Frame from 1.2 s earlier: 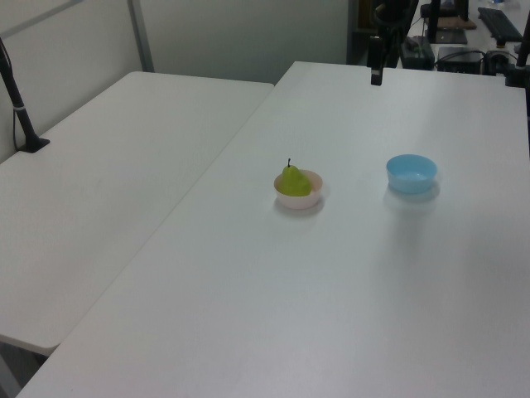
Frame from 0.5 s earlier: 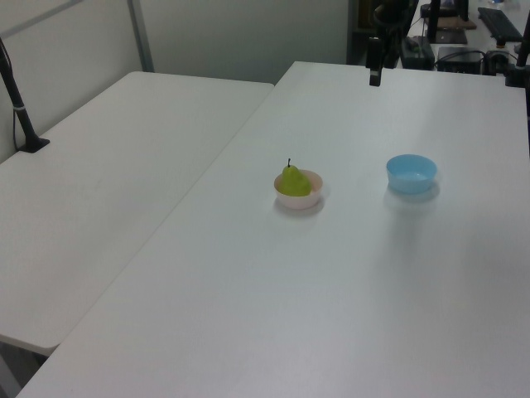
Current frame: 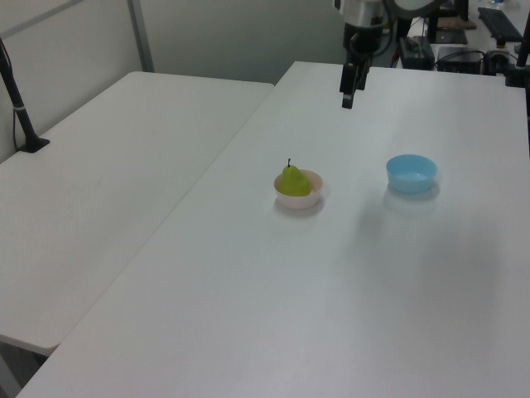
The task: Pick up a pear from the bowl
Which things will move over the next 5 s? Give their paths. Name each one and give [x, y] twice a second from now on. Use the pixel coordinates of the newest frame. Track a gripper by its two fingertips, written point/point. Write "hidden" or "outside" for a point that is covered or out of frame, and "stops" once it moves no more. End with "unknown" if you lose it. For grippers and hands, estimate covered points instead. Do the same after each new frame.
green pear: [293, 182] [293, 182] [293, 182] [293, 182] [292, 182] [290, 175] [288, 161] [305, 114] [313, 117] [306, 140] [303, 148]
gripper: [358, 90]/[347, 107] [328, 123]/[317, 142] [310, 153]/[300, 173] [303, 169]/[294, 188] [304, 177]/[296, 195] [298, 179]/[291, 194] [298, 158]/[291, 172] [316, 111]/[307, 123] [324, 112]/[316, 124] [314, 138]/[307, 151] [311, 133]/[301, 151]

